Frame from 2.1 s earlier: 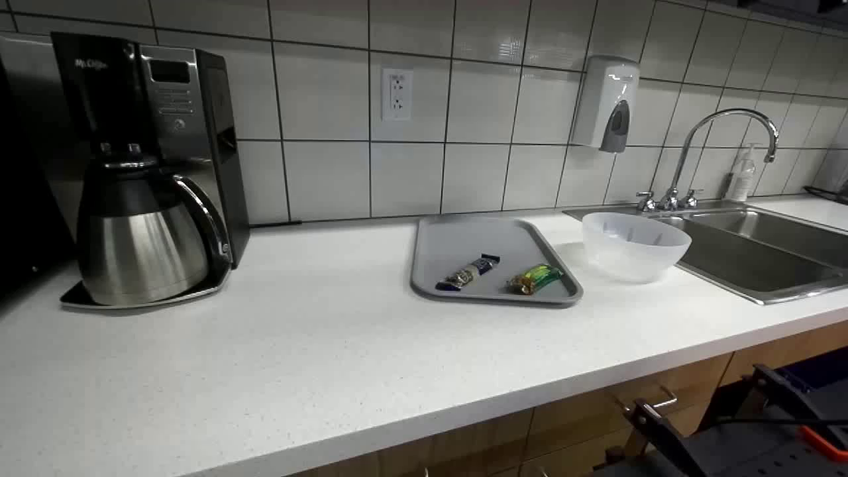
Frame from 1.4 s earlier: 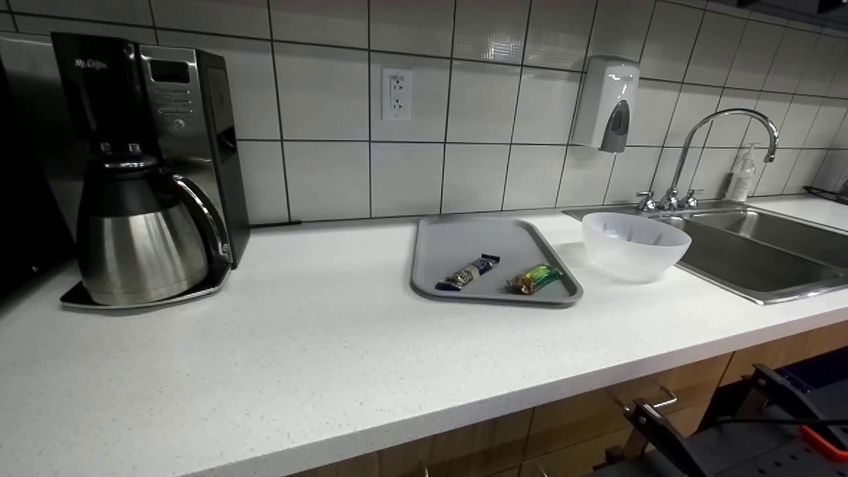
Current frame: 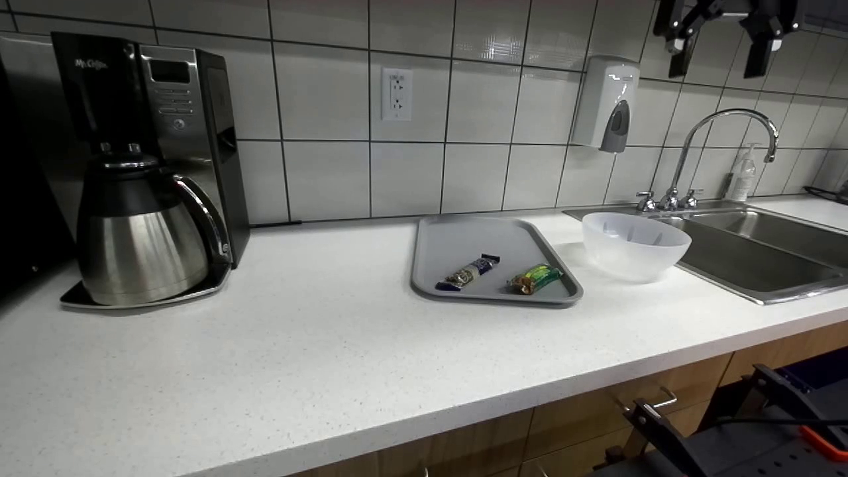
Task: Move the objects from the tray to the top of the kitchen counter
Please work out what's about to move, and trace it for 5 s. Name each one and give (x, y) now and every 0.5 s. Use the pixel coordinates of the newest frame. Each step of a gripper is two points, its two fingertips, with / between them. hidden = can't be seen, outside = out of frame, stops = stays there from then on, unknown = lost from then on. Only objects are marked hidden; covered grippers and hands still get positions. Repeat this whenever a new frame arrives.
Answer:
gripper: (749, 77)/(682, 77) (715, 109)/(648, 110) (685, 135)/(620, 133) (650, 162)/(587, 159) (615, 191)/(555, 186) (582, 214)/(525, 207) (545, 227)/(492, 219) (522, 242)/(472, 234) (507, 252)/(459, 244) (499, 265)/(453, 257) (496, 272)/(451, 264)

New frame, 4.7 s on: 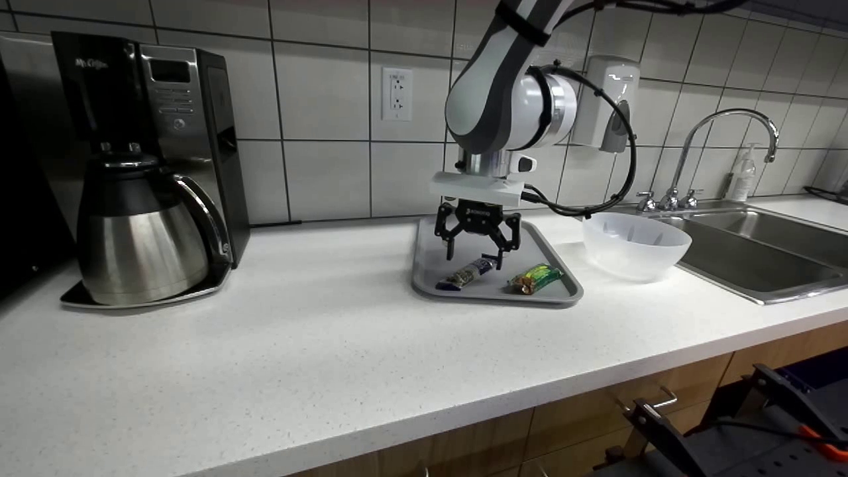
blue-wrapped nut bar: (469, 273) (469, 273) (466, 272) (463, 269) (455, 255) (440, 239) (416, 237) (392, 235) (376, 235) stops
gripper: (497, 267)/(451, 260) (496, 277)/(451, 270) (484, 279)/(456, 274) (473, 276)/(457, 273) (465, 257)/(450, 254) (451, 246)/(435, 243) (437, 248)/(421, 245) (403, 238)/(386, 234) (384, 239)/(366, 236) (386, 240)/(367, 238) (391, 241)/(372, 239)

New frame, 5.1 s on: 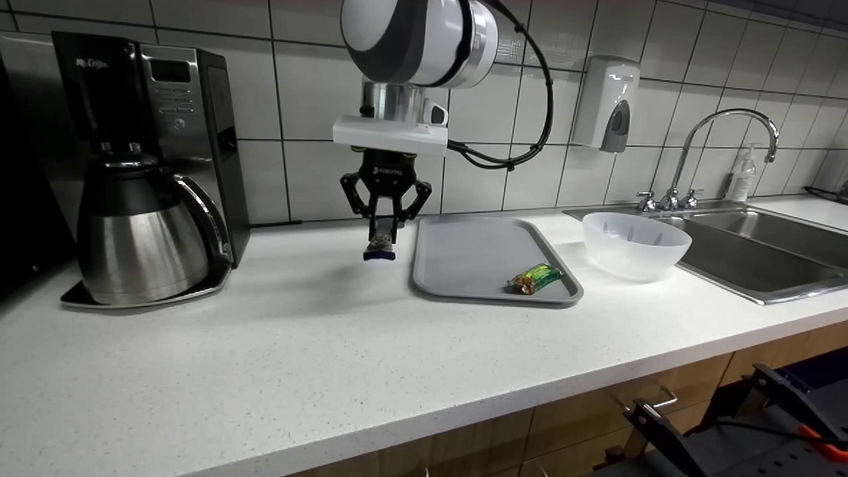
blue-wrapped nut bar: (382, 238) (398, 261) (411, 262) (410, 285) (407, 308) (406, 322) (404, 332) stops
gripper: (392, 241)/(373, 240) (407, 266)/(388, 265) (421, 264)/(402, 263) (420, 287)/(400, 287) (416, 310)/(395, 311) (417, 321)/(394, 323) (432, 310)/(376, 314) (435, 282)/(375, 283) (438, 282)/(378, 282) (441, 283)/(382, 283) (462, 277)/(407, 277)

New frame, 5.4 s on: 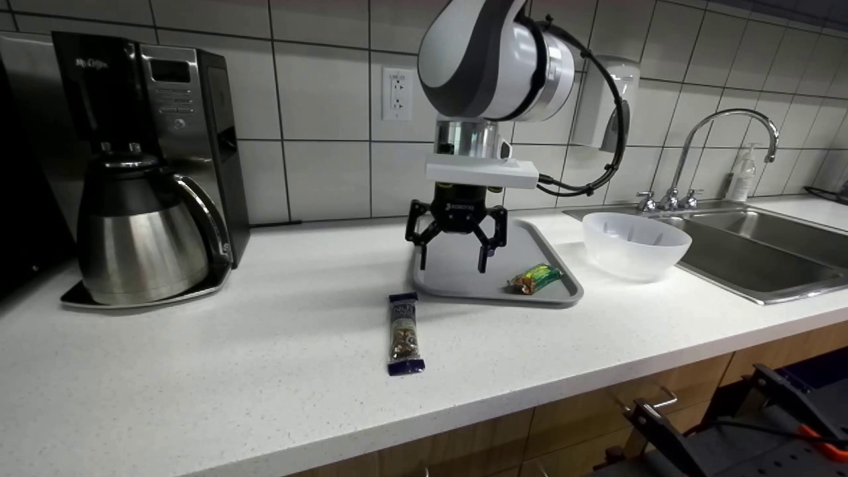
gripper: (479, 270)/(425, 269) (509, 260)/(456, 258) (534, 258)/(481, 257) (547, 264)/(496, 260) (563, 272)/(513, 266) (573, 280)/(524, 274) (569, 277)/(523, 271) (561, 277)/(516, 268) (558, 279)/(514, 269) (548, 280)/(522, 273) (543, 279)/(525, 274)

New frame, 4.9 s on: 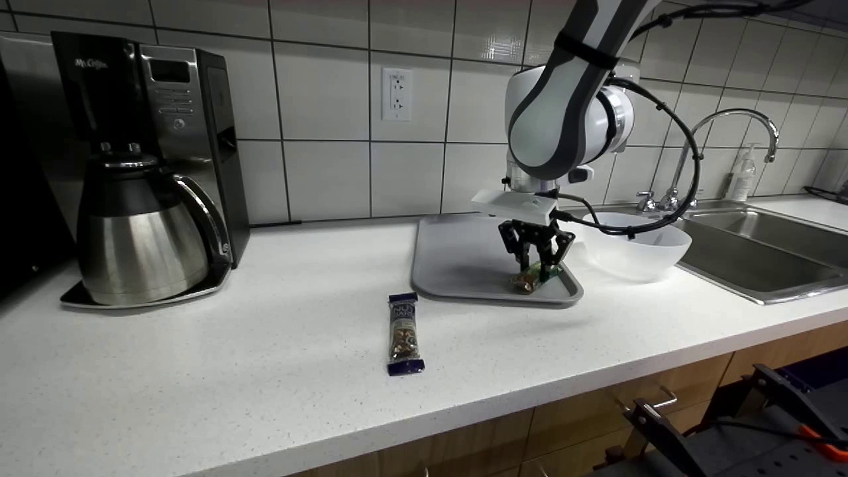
green-wrapped granola bar: (534, 276) (531, 269) (530, 260) (527, 256) (514, 261) (495, 270) (481, 281) (473, 292) (467, 302) (464, 312) (465, 320)
gripper: (544, 279)/(526, 275) (539, 275)/(521, 270) (539, 263)/(521, 258) (540, 259)/(522, 254) (525, 263)/(505, 257) (506, 275)/(484, 270) (490, 285)/(467, 280) (485, 296)/(461, 294) (478, 303)/(454, 301) (473, 313)/(449, 314) (476, 320)/(452, 322)

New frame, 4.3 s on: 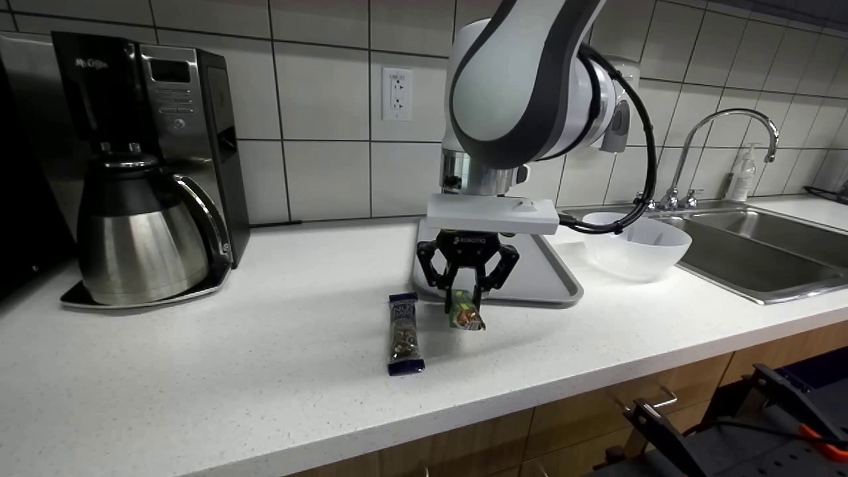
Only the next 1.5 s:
green-wrapped granola bar: (464, 309) (465, 317) (466, 326) (466, 327)
gripper: (473, 310)/(448, 310) (475, 317)/(451, 320) (484, 318)/(444, 322) (490, 308)/(433, 312)

